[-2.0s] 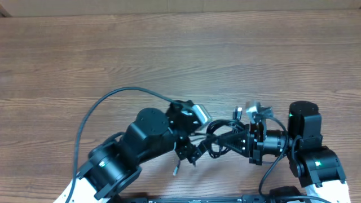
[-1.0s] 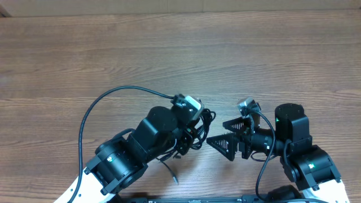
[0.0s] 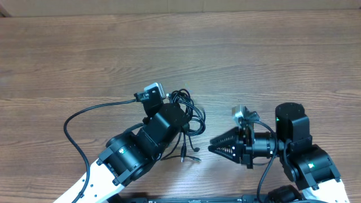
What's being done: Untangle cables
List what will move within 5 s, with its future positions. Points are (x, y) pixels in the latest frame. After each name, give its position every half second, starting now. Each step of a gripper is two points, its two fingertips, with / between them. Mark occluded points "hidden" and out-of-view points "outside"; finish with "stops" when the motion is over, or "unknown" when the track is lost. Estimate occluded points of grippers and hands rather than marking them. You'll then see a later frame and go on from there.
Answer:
black cable bundle: (188, 120) (208, 125) (197, 130) (202, 126) (197, 118) (199, 118) (204, 118) (208, 118) (209, 118) (212, 126) (210, 127)
robot's left gripper: (176, 105)/(177, 105) (208, 108)/(208, 108) (183, 114)/(184, 113) (206, 108)/(207, 108) (197, 102)/(197, 102) (202, 105)/(202, 105) (205, 99)/(205, 100) (216, 109)/(216, 109) (215, 105)/(215, 105) (219, 117)/(219, 117) (222, 127)/(222, 127)
robot's right gripper: (209, 148)/(210, 143) (211, 134)/(213, 131) (212, 134)/(212, 134) (209, 132)/(224, 122) (222, 113)/(237, 111) (224, 110)/(239, 106) (221, 119)/(235, 109) (223, 115)/(239, 109) (224, 114)/(241, 109) (224, 113)/(241, 109) (236, 111)/(257, 116)

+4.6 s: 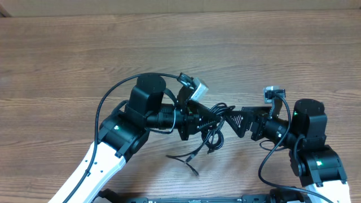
black cable bundle: (212, 129) (209, 127) (207, 125) (205, 123) (205, 123) (206, 123) (208, 124) (211, 127) (209, 127) (212, 130) (215, 133)
robot's left gripper: (220, 119)/(220, 119) (221, 128)/(222, 128) (211, 117)/(211, 117) (214, 115)/(214, 115) (226, 125)/(226, 125) (227, 129)/(227, 129) (206, 105)/(206, 105) (218, 116)/(218, 116) (215, 115)/(215, 115) (218, 120)/(218, 120) (219, 121)/(219, 121)
robot's right gripper: (225, 113)/(242, 109) (244, 112)/(265, 122) (245, 110)/(269, 117) (223, 116)/(241, 109) (234, 112)/(255, 116) (257, 111)/(281, 125) (226, 121)/(247, 114) (224, 117)/(243, 110) (223, 115)/(242, 110) stops

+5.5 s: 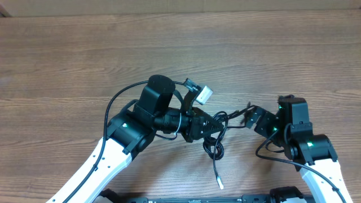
black cable bundle: (218, 135) (210, 138) (203, 141) (195, 144) (195, 156) (203, 150) (210, 146) (214, 147) (218, 147) (225, 106) (232, 83)
robot's left gripper: (222, 127)/(222, 127) (223, 129)/(223, 129) (190, 123)/(190, 123) (194, 143)/(194, 143) (201, 152)/(201, 153) (213, 135)/(213, 135) (212, 130)/(212, 130) (217, 136)/(217, 136) (218, 110)/(223, 142) (180, 86)/(207, 104) (191, 81)/(206, 78)
robot's right gripper: (249, 115)/(273, 129) (265, 115)/(289, 134) (231, 114)/(253, 112) (219, 149)/(221, 122) (221, 153)/(219, 124) (218, 141)/(224, 117) (218, 147)/(221, 120) (219, 147)/(220, 121) (219, 140)/(219, 140) (229, 93)/(229, 93) (241, 67)/(241, 67)

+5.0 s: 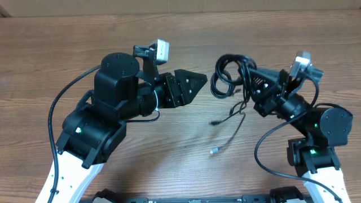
black cable bundle: (232, 83) (233, 79) (233, 77) (229, 80) (214, 90) (205, 103) (205, 107) (210, 108) (211, 110) (217, 103) (217, 101)
robot's left gripper: (191, 81)/(206, 78) (212, 76)/(224, 72) (225, 70)/(231, 68) (229, 66)/(229, 66) (213, 73)/(213, 73) (203, 99)/(203, 99) (208, 99)/(208, 99) (210, 95)/(210, 95) (212, 98)/(212, 98) (217, 86)/(217, 86) (216, 85)/(217, 85)
robot's right gripper: (241, 67)/(241, 67) (240, 60)/(240, 60) (236, 67)/(236, 67) (228, 76)/(228, 76) (219, 91)/(229, 83) (231, 88)/(246, 88) (225, 116)/(232, 100) (224, 126)/(227, 111) (226, 119)/(228, 109) (225, 123)/(226, 117) (225, 124)/(225, 119)

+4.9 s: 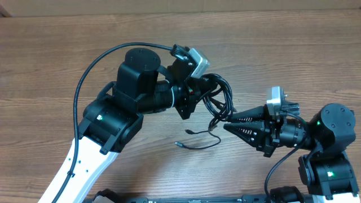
black cable bundle: (217, 101) (217, 101) (208, 82) (206, 80) (204, 92) (213, 103) (217, 119) (216, 120) (213, 124) (212, 125) (209, 98)
robot's left gripper: (216, 85)/(217, 85) (216, 85)/(216, 85) (203, 70)/(203, 70) (200, 68)/(200, 68) (202, 80)/(202, 80) (215, 93)/(215, 93) (206, 78)/(223, 94) (199, 110)/(201, 116) (203, 103)/(207, 120) (205, 113)/(205, 114) (195, 82)/(195, 82)
robot's right gripper: (225, 124)/(225, 119) (225, 124)/(225, 119) (225, 125)/(225, 121) (223, 137)/(226, 111) (227, 106)/(242, 97) (227, 113)/(233, 103) (230, 111)/(230, 111) (228, 114)/(228, 114) (226, 122)/(226, 122) (226, 122)/(226, 122) (225, 125)/(226, 122)

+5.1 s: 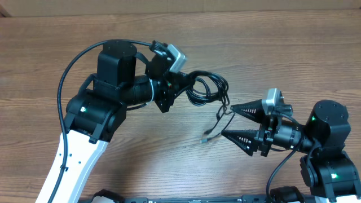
black cable bundle: (209, 92) (221, 92) (230, 94) (230, 100) (223, 107) (222, 110) (222, 110) (221, 109) (225, 91) (224, 79) (218, 79)
robot's left gripper: (194, 81)/(194, 81) (207, 84)/(207, 85) (217, 93)/(217, 93) (204, 89)/(223, 97) (186, 77)/(202, 85) (202, 96)/(208, 108) (203, 89)/(212, 107) (197, 86)/(206, 102) (195, 85)/(205, 106) (198, 82)/(208, 93) (214, 89)/(214, 90)
robot's right gripper: (223, 130)/(230, 110) (223, 120)/(233, 97) (224, 111)/(233, 89) (228, 96)/(228, 96) (226, 100)/(226, 100) (227, 86)/(227, 86) (224, 98)/(224, 98) (223, 95)/(223, 95) (229, 73)/(229, 73) (232, 67)/(232, 67) (231, 68)/(231, 68)

